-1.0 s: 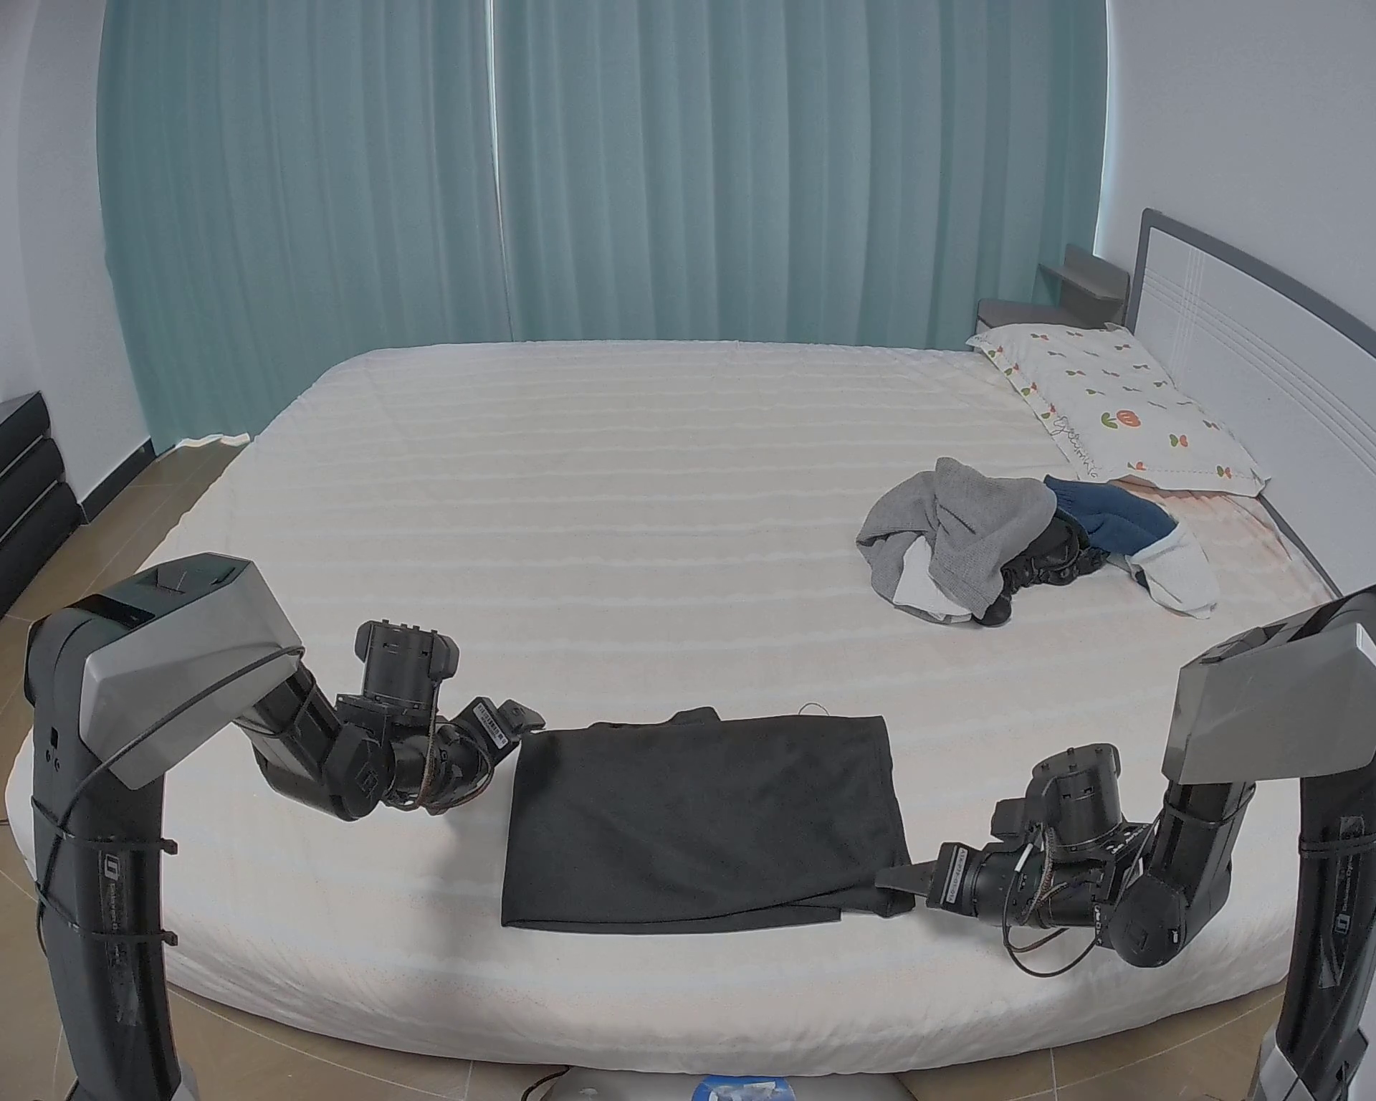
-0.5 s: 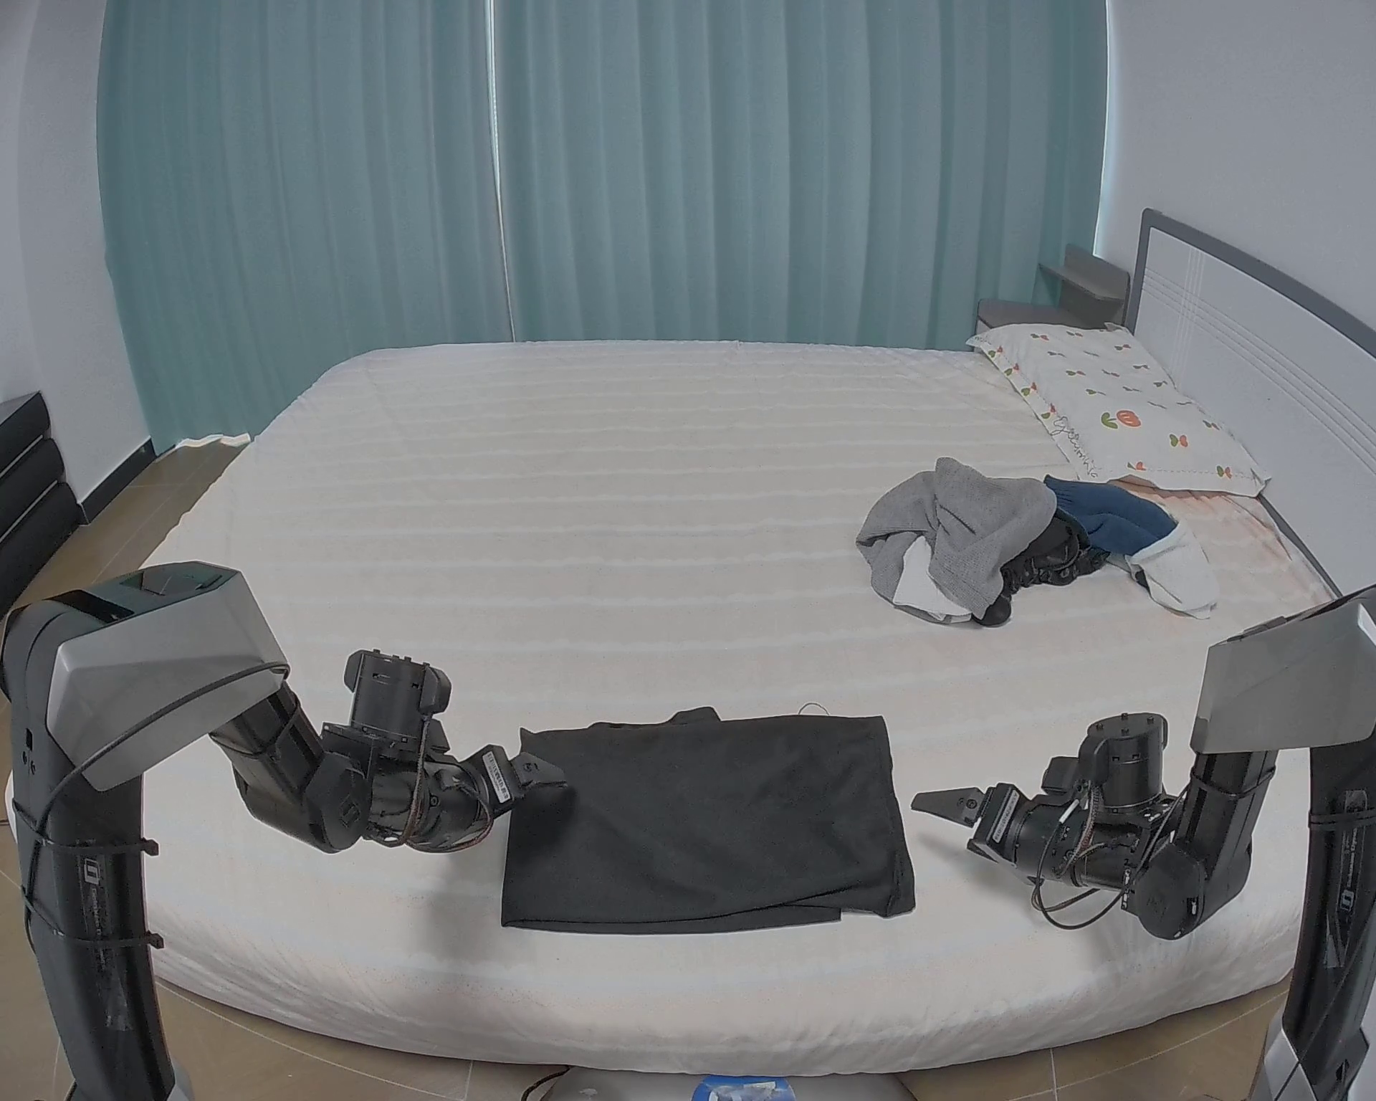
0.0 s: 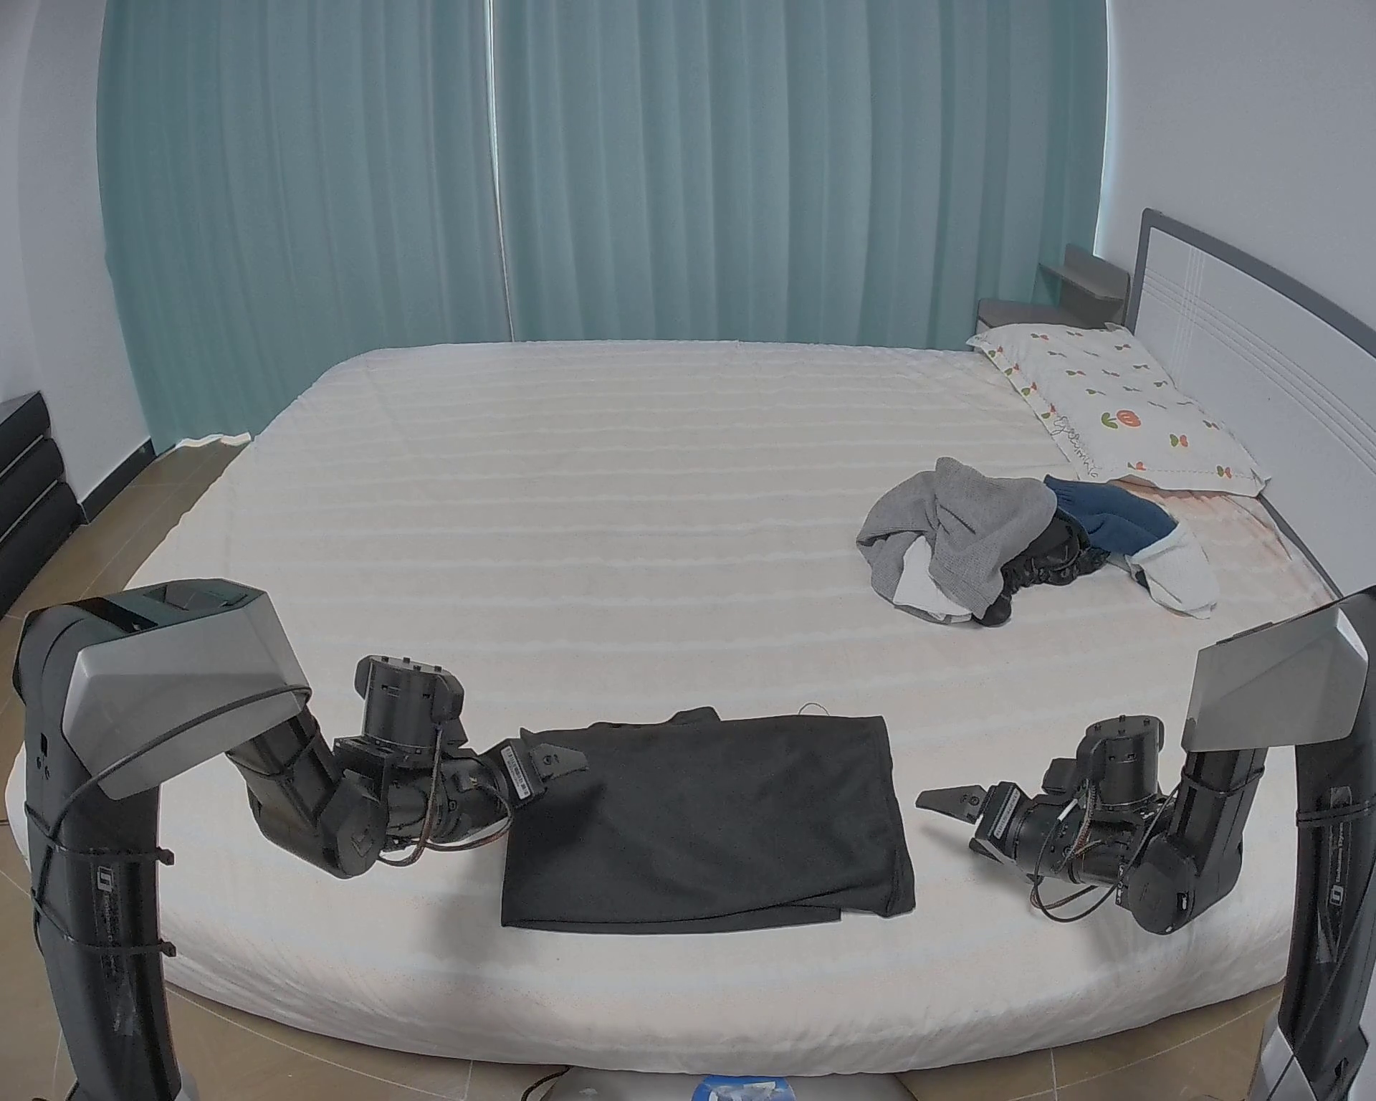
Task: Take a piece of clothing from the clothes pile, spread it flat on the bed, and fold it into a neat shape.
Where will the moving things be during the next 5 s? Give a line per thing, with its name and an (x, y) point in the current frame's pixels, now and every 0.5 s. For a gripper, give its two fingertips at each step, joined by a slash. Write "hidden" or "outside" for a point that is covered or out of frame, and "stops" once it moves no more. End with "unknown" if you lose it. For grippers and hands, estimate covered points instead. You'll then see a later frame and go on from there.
folded black garment: (707, 824) (707, 824) (707, 824) (705, 824) (708, 824) (716, 825) (718, 829) (723, 836) (731, 845) stops
robot's left gripper: (507, 803)/(581, 763) (512, 810)/(587, 772) (539, 798)/(553, 791) (539, 793)/(544, 790) (535, 786)/(540, 784) (534, 785)/(538, 783) (533, 798)/(538, 796) (539, 805)/(544, 803) (546, 815)/(551, 813) (519, 839)/(590, 809) (470, 785)/(554, 748)
robot's right gripper: (924, 789)/(974, 833) (923, 791)/(973, 835) (923, 791)/(973, 835) (922, 792)/(972, 836) (922, 792)/(972, 836) (923, 785)/(970, 834) (909, 767)/(953, 822) (906, 769)/(952, 824) (906, 768)/(952, 822) (910, 767)/(956, 820) (916, 763)/(978, 804)

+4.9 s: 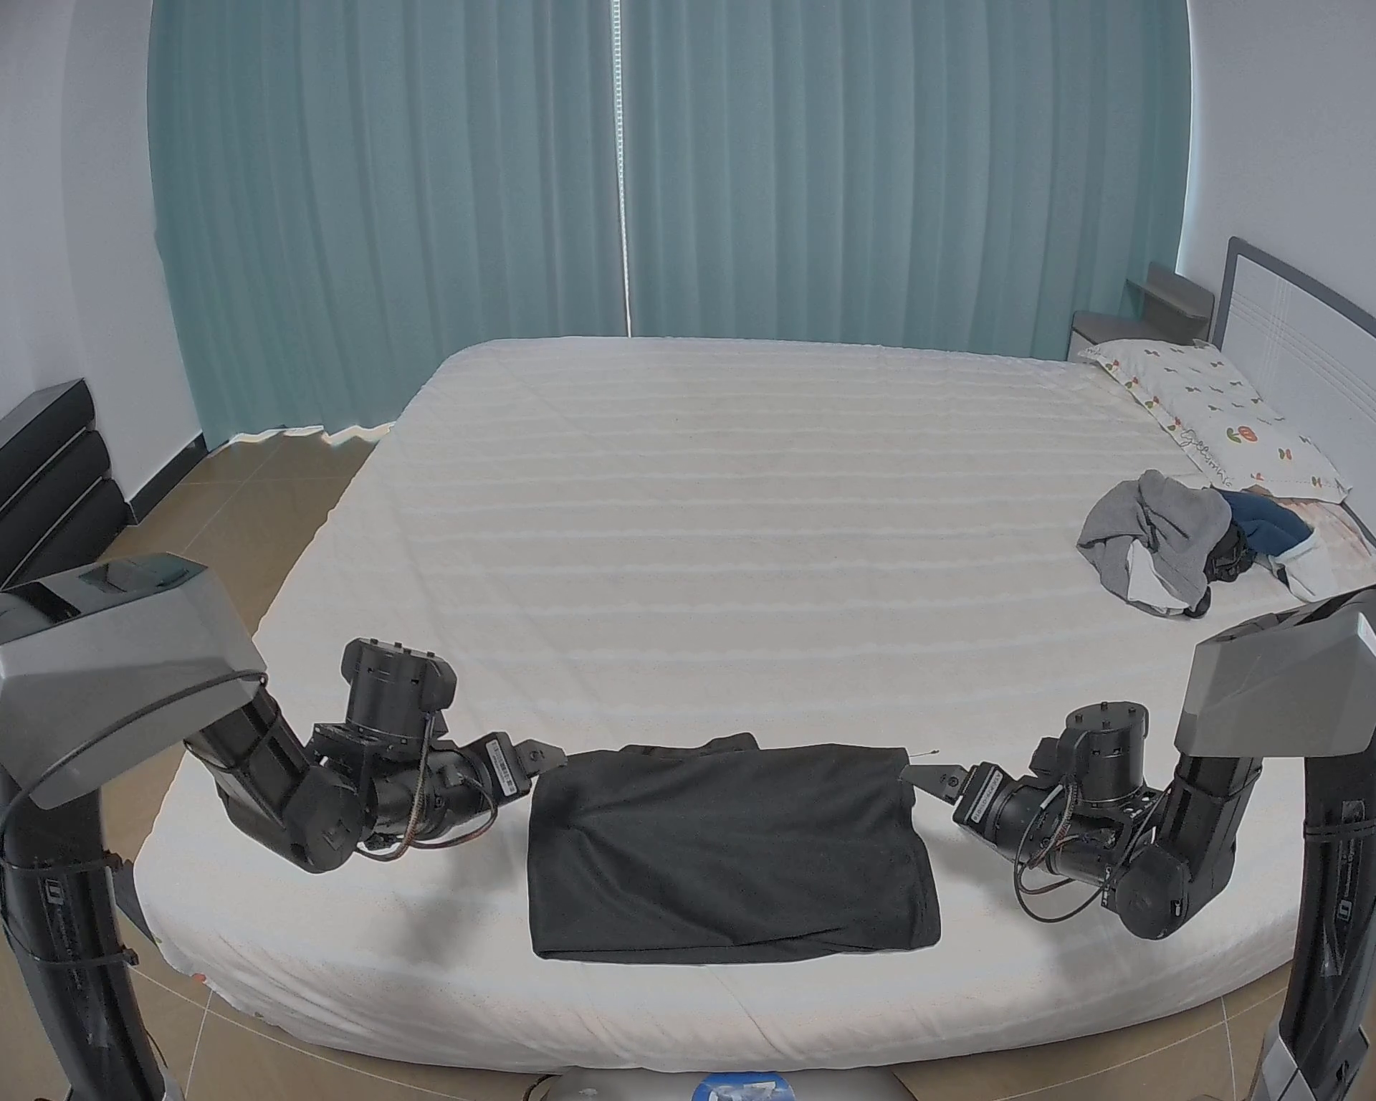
robot's left gripper: (477, 798)/(561, 761) (407, 715)/(494, 670) (228, 575)/(318, 513) (37, 642)/(115, 600) outside outside outside/(9, 870) (19, 889)/(108, 924) (42, 901)/(134, 944) (77, 919)/(175, 980) (64, 917)/(157, 964)
robot's right gripper: (911, 762)/(968, 806) (955, 718)/(1024, 754) (1106, 649)/(1186, 664) (1262, 716)/(1336, 712) (1328, 859)/outside outside (1370, 850)/outside (1310, 908)/outside stops

